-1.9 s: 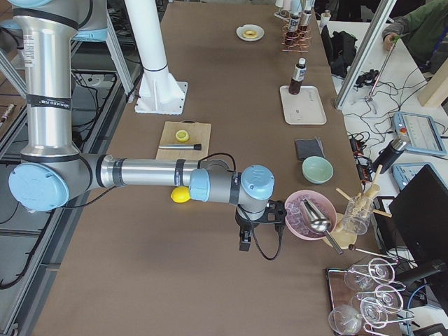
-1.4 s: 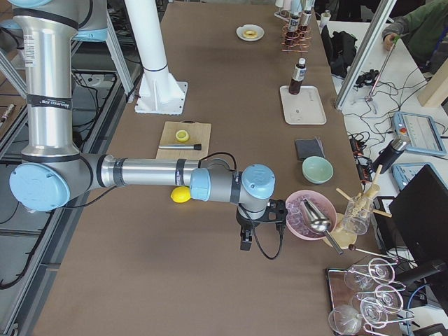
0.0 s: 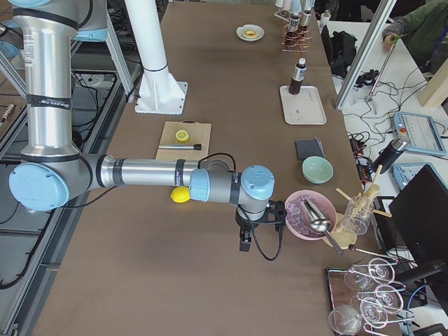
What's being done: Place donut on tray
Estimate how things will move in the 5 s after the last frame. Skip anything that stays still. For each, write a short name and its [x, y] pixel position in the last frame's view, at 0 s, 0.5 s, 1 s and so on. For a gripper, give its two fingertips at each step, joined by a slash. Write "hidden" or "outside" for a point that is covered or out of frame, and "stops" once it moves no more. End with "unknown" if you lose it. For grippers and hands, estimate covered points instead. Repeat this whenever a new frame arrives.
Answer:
white plate: [250, 32] [250, 32] [250, 32] [250, 32] [250, 32] [250, 32] [249, 33] [246, 34] [251, 30] [250, 39] [247, 55]
glazed donut: [250, 34] [250, 34] [250, 34] [250, 34] [250, 34] [250, 34] [249, 34] [246, 36] [252, 32] [252, 41] [248, 57]
robot's left gripper: outside/[252, 0] outside/[252, 1] [255, 0]/[251, 4] [256, 15]/[252, 19] [254, 22]/[251, 26] [252, 25]/[249, 28] [250, 28]/[249, 29] [249, 29]/[249, 29] [253, 25]/[253, 25] [250, 32]/[250, 32] [244, 45]/[244, 45]
robot's right gripper: [244, 221]/[243, 246] [245, 215]/[245, 240] [243, 195]/[243, 219] [243, 196]/[243, 220] [248, 203]/[249, 227] [249, 204]/[249, 228] [248, 204]/[249, 228] [248, 204]/[249, 228] [248, 203]/[248, 227] [251, 187]/[250, 209] [252, 160]/[249, 180]

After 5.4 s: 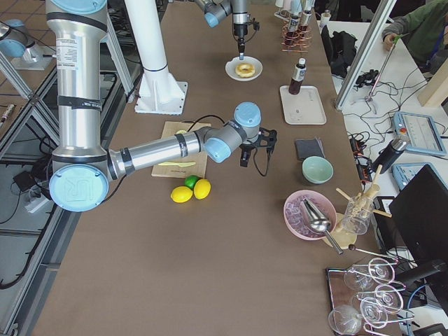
white plate: [244, 69] [240, 81] [236, 92] [234, 101] stops
glazed donut: [245, 70] hidden hidden hidden hidden hidden [234, 104] stops
robot's left gripper: [241, 60]/[241, 60] [232, 80]/[232, 80] [228, 90]/[228, 91] stops
robot's right gripper: [250, 145]/[246, 164] [246, 128]/[242, 146] [241, 118]/[238, 136] [234, 116]/[231, 133] [230, 113]/[226, 129] [230, 112]/[225, 128] [230, 113]/[225, 127] [228, 115]/[226, 123] [228, 116]/[226, 121] [228, 116]/[226, 119] [227, 116]/[227, 116]

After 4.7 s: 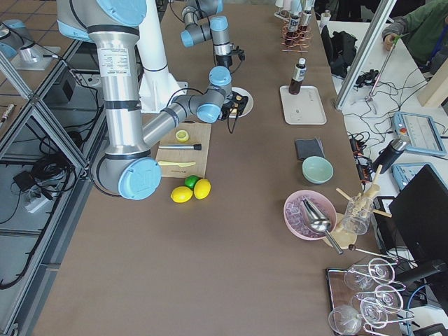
white plate: [234, 102] [236, 103] [255, 103] [275, 103] [299, 101] [306, 103] [304, 106] stops
glazed donut: [235, 104] [237, 106] [256, 106] [277, 106] [300, 104] [306, 105] [303, 108] stops
robot's left gripper: [228, 91]/[228, 92] [229, 84]/[229, 86] [237, 64]/[234, 69] [249, 48]/[245, 52] [253, 41]/[248, 46] [253, 40]/[248, 45] [253, 40]/[248, 45] [253, 40]/[248, 45] [257, 25]/[251, 30] outside/[256, 5] outside
robot's right gripper: [227, 117]/[227, 117] [227, 115]/[227, 116] [233, 116]/[233, 117] [260, 113]/[260, 114] [288, 107]/[287, 107] [292, 110]/[292, 111] [288, 107]/[284, 111] [293, 103]/[283, 114] [288, 138]/[280, 153] [275, 191]/[274, 212] [259, 226]/[262, 253]

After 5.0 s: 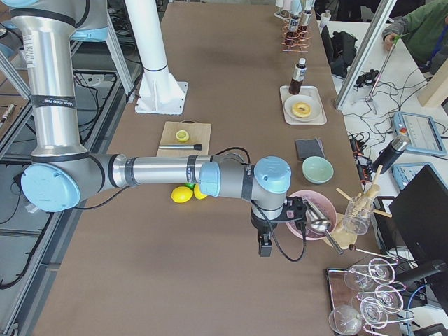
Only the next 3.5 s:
robot's right gripper: [259, 226]/[262, 253] [248, 237]/[249, 265] [241, 240]/[242, 268] [241, 239]/[241, 266] stops

